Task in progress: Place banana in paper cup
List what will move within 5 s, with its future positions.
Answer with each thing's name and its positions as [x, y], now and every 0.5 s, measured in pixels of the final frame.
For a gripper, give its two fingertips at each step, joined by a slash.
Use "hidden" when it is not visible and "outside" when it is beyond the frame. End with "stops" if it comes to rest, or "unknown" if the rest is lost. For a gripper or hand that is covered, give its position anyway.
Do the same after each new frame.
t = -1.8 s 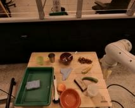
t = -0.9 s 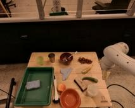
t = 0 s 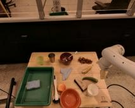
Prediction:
robot's right gripper: [102, 79]/[98, 65] [102, 78]/[97, 64] [101, 77]/[97, 64] [100, 77]/[96, 64] [100, 77]/[95, 64] [99, 77]/[94, 65] [99, 77]/[94, 65] [98, 77]/[93, 65] [97, 77]/[91, 65] [96, 76]/[88, 65] [93, 75]/[87, 67]

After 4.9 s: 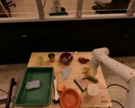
yellow banana: [87, 69] [89, 70] [90, 71] [91, 72] [93, 73] [94, 73] [96, 74] [96, 76] [96, 79] [96, 82] [95, 85]
robot's right gripper: [94, 75]/[87, 66] [91, 73]/[89, 70] [92, 70]/[91, 69] [94, 67]/[93, 66] [95, 66]/[95, 66] [97, 68]/[96, 68] [97, 71]/[96, 71] [98, 76]/[97, 75] [98, 80]/[97, 79] [98, 82]/[97, 82] [96, 84]/[96, 83]

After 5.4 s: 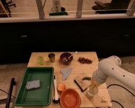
yellow banana: [93, 86] [92, 87] [94, 86] [95, 87] [94, 87] [94, 87] [94, 88] [94, 88] stops
robot's right gripper: [95, 85]/[93, 84] [93, 86]/[91, 84] [95, 86]/[94, 85] [96, 86]/[95, 86] [97, 88]/[93, 85] [102, 91]/[89, 82] [103, 92]/[88, 81] [103, 92]/[88, 81] [103, 91]/[88, 81] [103, 92]/[88, 80] [103, 91]/[88, 79]

